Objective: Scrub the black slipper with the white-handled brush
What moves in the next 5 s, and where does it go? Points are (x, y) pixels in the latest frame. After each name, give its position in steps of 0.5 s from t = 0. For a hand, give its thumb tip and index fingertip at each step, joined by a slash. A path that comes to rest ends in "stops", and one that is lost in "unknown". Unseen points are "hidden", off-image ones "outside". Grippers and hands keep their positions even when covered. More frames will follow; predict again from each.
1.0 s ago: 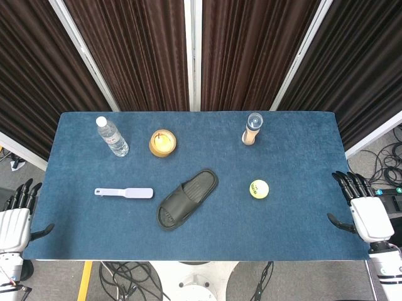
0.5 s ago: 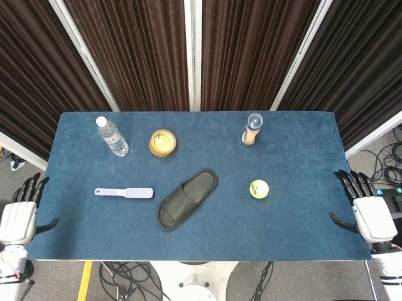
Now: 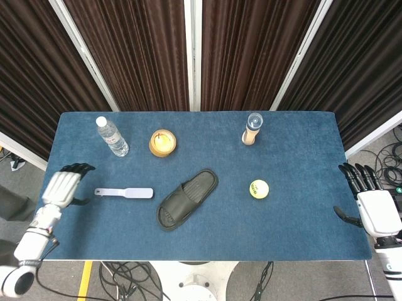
white-handled brush: (125, 193) (125, 193) (125, 193) (125, 193) (126, 195) (128, 183) (124, 169) (132, 209) (143, 209) (151, 204) (153, 194)
left robot hand: (89, 201)/(95, 168) (106, 201)/(112, 181) (110, 204)/(116, 185) (114, 208)/(118, 188) (117, 210)/(120, 192) (123, 195)/(122, 184) (123, 179)/(118, 169) (128, 214)/(131, 202) (138, 214)/(141, 203) (145, 209)/(149, 198) (148, 200)/(151, 190)
right robot hand: (334, 206)/(339, 166) (337, 209)/(342, 167) (338, 210)/(343, 169) (339, 210)/(345, 169) (340, 210)/(347, 169) (338, 211)/(345, 170) (315, 208)/(313, 167) (244, 200)/(219, 168) (215, 199)/(187, 175) (212, 196)/(188, 175) (212, 194)/(189, 174)

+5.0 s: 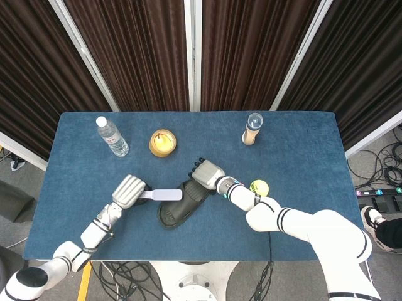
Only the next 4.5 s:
white-handled brush: (153, 194) (158, 211) (155, 194) (159, 208) (156, 201) (156, 204) (150, 206) (136, 192) stops
left robot hand: (148, 200)/(151, 190) (153, 217)/(157, 206) (150, 199)/(153, 189) (153, 213)/(157, 202) (151, 206)/(155, 196) (151, 209)/(155, 199) (144, 212)/(148, 201) (132, 201)/(135, 183) (113, 202)/(114, 169) (85, 203)/(80, 162)
right robot hand: (212, 194)/(189, 174) (210, 194)/(188, 174) (212, 193)/(188, 174) (213, 193)/(189, 174) (213, 193)/(190, 174) (214, 193)/(190, 173) (219, 190)/(193, 167) (242, 184)/(216, 151) (288, 185)/(276, 145) (319, 193)/(319, 151)

